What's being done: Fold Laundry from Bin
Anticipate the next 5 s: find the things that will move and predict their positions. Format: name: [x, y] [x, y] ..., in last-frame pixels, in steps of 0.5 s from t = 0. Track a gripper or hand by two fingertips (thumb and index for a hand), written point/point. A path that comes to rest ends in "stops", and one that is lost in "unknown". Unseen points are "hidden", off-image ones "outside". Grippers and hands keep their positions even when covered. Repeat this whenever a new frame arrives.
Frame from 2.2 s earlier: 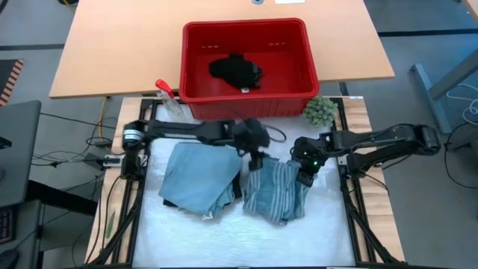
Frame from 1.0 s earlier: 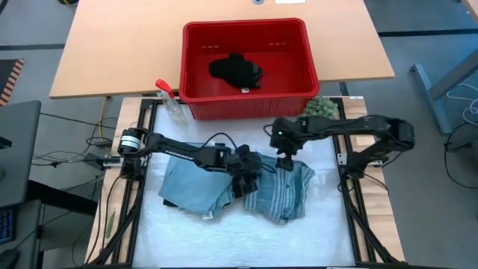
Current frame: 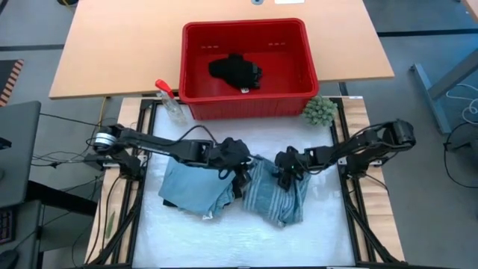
blue striped garment: [275, 191] [279, 199] [257, 179] [244, 169] [226, 106] [203, 158] [199, 163] [203, 150] [211, 127] [210, 135] [198, 184]
robot's left gripper: [251, 160]/[254, 165] [211, 146]/[215, 151] [194, 147]/[197, 150] [187, 143]/[191, 147] [173, 138]/[175, 142] [173, 142]/[174, 147] [152, 148]/[150, 153] [153, 137]/[153, 142] [157, 134]/[158, 138] stops
robot's right gripper: [277, 179]/[280, 168] [281, 182]/[281, 181] [258, 168]/[258, 167] [239, 152]/[238, 151] [228, 68]/[228, 68] [190, 141]/[190, 140] [189, 150]/[189, 149] [194, 149]/[195, 148] [202, 107]/[203, 106] [199, 123]/[199, 121] [187, 167]/[188, 166]

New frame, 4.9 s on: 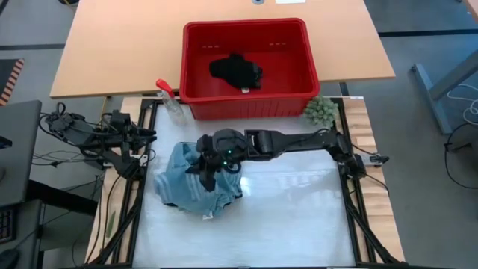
blue striped garment: [197, 186] [200, 177] [200, 168] stops
robot's left gripper: [157, 134]/[158, 138] [166, 139]/[167, 145] [185, 154]/[188, 159] [185, 152]/[189, 156] [186, 152]/[189, 156] [186, 153]/[189, 157] [185, 154]/[188, 158] [185, 159]/[188, 163] [186, 150]/[190, 155] [190, 154]/[193, 159] [186, 157]/[190, 160]
robot's right gripper: [187, 170]/[188, 168] [191, 159]/[192, 158] [196, 148]/[197, 147] [207, 138]/[210, 128] [221, 146]/[225, 140] [226, 152]/[229, 148] [238, 150]/[238, 150] [245, 148]/[246, 146] [227, 132]/[230, 124] [200, 158]/[200, 154] [196, 177]/[196, 177]

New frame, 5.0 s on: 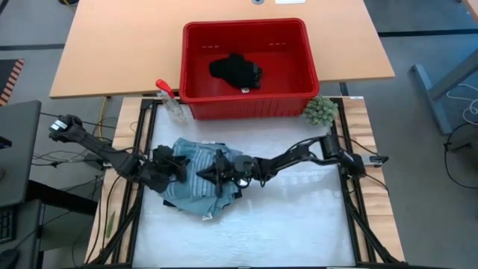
small black garment: [237, 71] [237, 71] [237, 71] [237, 71] [237, 71] [240, 70] [250, 77] stops
human hand: outside outside outside [252, 236]/[265, 225] [258, 222]/[273, 207] [261, 219]/[277, 198] outside outside outside outside [266, 226]/[281, 208]
robot's left gripper: [186, 157]/[190, 160] [185, 148]/[189, 151] [193, 147]/[195, 151] [205, 143]/[209, 145] [206, 140]/[210, 141] [207, 138]/[211, 140] [216, 153]/[218, 156] [215, 171]/[216, 176] [214, 160]/[216, 164] [209, 147]/[212, 149] [210, 146]/[213, 147]
robot's right gripper: [196, 177]/[196, 177] [197, 168]/[197, 167] [224, 103]/[225, 102] [238, 63]/[240, 62] [246, 78]/[254, 72] [249, 62]/[249, 61] [249, 46]/[249, 46] [253, 90]/[254, 88] [247, 75]/[248, 74] [249, 94]/[257, 89] [253, 68]/[253, 68]

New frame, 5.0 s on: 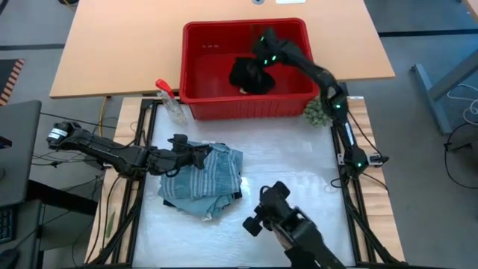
small black garment: [250, 76] [270, 115] [289, 153] [289, 183] [275, 207] [270, 217] [270, 218] [267, 216] [276, 203] [273, 218] [271, 222]
robot's left gripper: [210, 146]/[213, 147] [214, 157]/[216, 161] [219, 179]/[218, 185] [228, 193]/[229, 198] [241, 185]/[242, 189] [242, 182]/[244, 187] [240, 184]/[242, 189] [240, 191]/[241, 196] [247, 192]/[245, 198] [260, 187]/[259, 194] [256, 181]/[253, 192]
robot's right gripper: [253, 68]/[253, 68] [252, 39]/[252, 38] [285, 120]/[285, 119] [282, 190]/[282, 189] [306, 227]/[306, 219] [279, 191]/[284, 185] [273, 189]/[279, 184] [266, 199]/[266, 199] [278, 200]/[278, 200] [279, 209]/[279, 208] [277, 215]/[277, 215]

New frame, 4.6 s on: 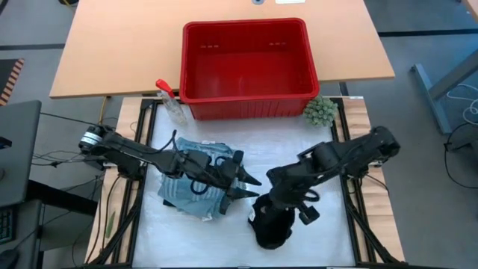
small black garment: [271, 222] [271, 222] [270, 221] [270, 220] [269, 207] [262, 179] [253, 184] [251, 185] [251, 185] [251, 184] [256, 184]
robot's left gripper: [261, 187]/[259, 196] [256, 182]/[253, 193] [265, 186]/[261, 196] [269, 194]/[266, 203] [266, 176]/[266, 176] [251, 165]/[251, 165] [241, 161]/[241, 161] [231, 166]/[231, 166] [229, 163]/[229, 163] [225, 167]/[225, 167] [229, 171]/[229, 171]
robot's right gripper: [281, 211]/[281, 210] [275, 214]/[275, 214] [272, 213]/[272, 213] [270, 212]/[270, 212] [285, 195]/[285, 194] [278, 167]/[277, 164] [289, 172]/[288, 157] [280, 216]/[273, 202] [262, 213]/[257, 201] [260, 214]/[259, 209] [279, 205]/[279, 205]

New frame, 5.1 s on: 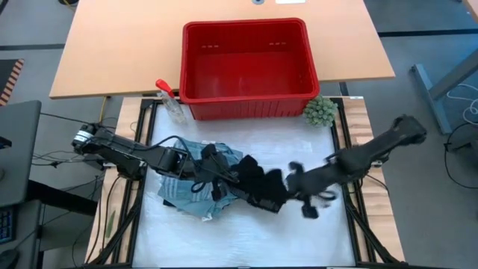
small black garment: [258, 185] [282, 185] [283, 183] [304, 181] [293, 178] [305, 177] [298, 176] [297, 175] [302, 179] [299, 184] [285, 193]
robot's left gripper: [233, 173]/[233, 173] [238, 181]/[238, 181] [241, 187]/[241, 193] [259, 179]/[261, 194] [267, 181]/[270, 198] [267, 185]/[271, 200] [279, 184]/[286, 199] [273, 173]/[282, 187] [279, 169]/[285, 179] [272, 176]/[272, 176] [249, 179]/[249, 179]
robot's right gripper: [283, 201]/[283, 201] [308, 167]/[308, 167] [311, 163]/[311, 163] [315, 155]/[315, 155] [319, 152]/[319, 152] [320, 151]/[320, 151] [320, 151]/[320, 151] [320, 152]/[320, 152] [320, 152]/[320, 152] [324, 168]/[324, 168] [317, 178]/[317, 176]

